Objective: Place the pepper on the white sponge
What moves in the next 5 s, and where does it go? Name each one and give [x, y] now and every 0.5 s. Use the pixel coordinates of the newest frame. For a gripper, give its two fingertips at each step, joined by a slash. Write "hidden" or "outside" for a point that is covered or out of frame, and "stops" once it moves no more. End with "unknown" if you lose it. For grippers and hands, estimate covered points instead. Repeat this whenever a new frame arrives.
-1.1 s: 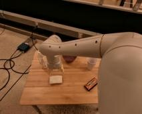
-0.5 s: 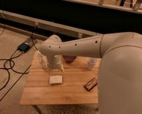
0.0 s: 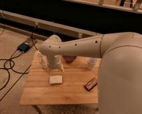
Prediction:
robot's right gripper: [50, 75]/[64, 74] [50, 75]/[64, 74] [50, 75]/[64, 74] [50, 75]/[64, 74] [49, 74]/[62, 71] [48, 71]/[59, 66] [51, 68]/[61, 63] [53, 67]/[62, 62] [54, 66]/[63, 62] [54, 66]/[63, 62] [56, 65]/[60, 63]

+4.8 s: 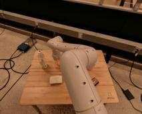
orange pepper: [59, 63] [59, 62] [58, 65] [58, 67] [58, 72] [58, 76] [57, 80] [57, 81] [57, 81] stops
robot's right gripper: [55, 66]/[62, 63] [58, 63]/[58, 63] [57, 64]/[58, 64] [57, 69]/[58, 68] [57, 74]/[58, 74] [57, 79]/[57, 79] [58, 82]/[58, 82] [57, 82]/[58, 81] [56, 82]/[57, 81] [53, 86]/[59, 79] [50, 88]/[61, 77]

